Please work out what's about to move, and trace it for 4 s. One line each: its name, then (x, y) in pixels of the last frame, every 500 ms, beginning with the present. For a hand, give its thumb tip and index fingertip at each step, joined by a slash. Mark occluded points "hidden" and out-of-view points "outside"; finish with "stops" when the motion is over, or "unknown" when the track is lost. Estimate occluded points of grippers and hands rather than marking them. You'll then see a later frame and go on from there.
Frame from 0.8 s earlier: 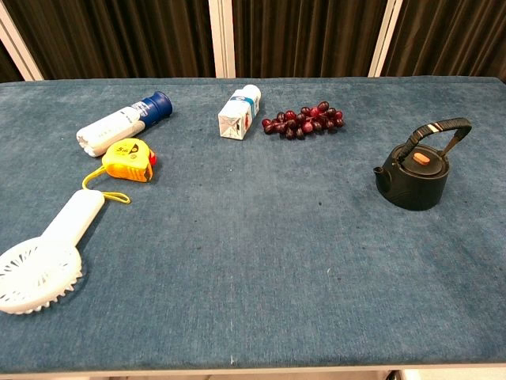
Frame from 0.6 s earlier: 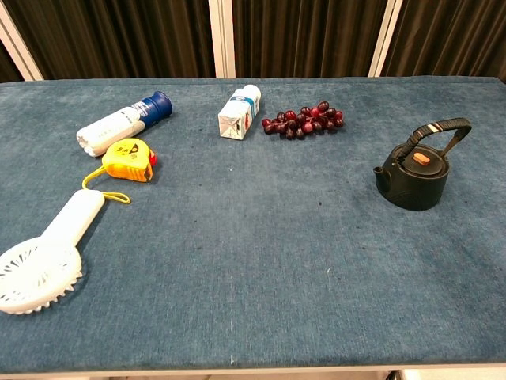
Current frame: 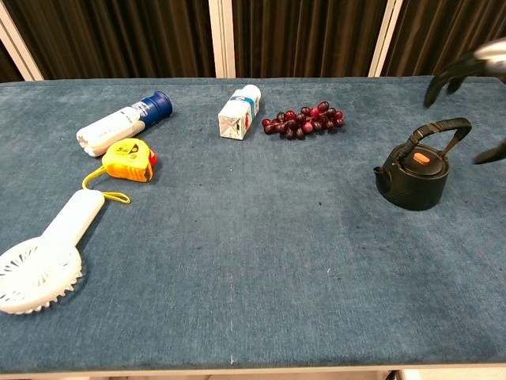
black teapot with arched handle: (417, 169) (417, 169) (418, 170) (417, 172) (421, 163) (431, 150) (429, 144) (400, 141) (373, 139)
right robot hand: (475, 161)/(427, 105) (454, 173)/(426, 135) (447, 187)/(424, 147) (442, 194)/(437, 149) (428, 176)/(450, 132) (418, 139)/(459, 107) (408, 114)/(456, 95) (373, 115)/(420, 97) (338, 122)/(383, 101)

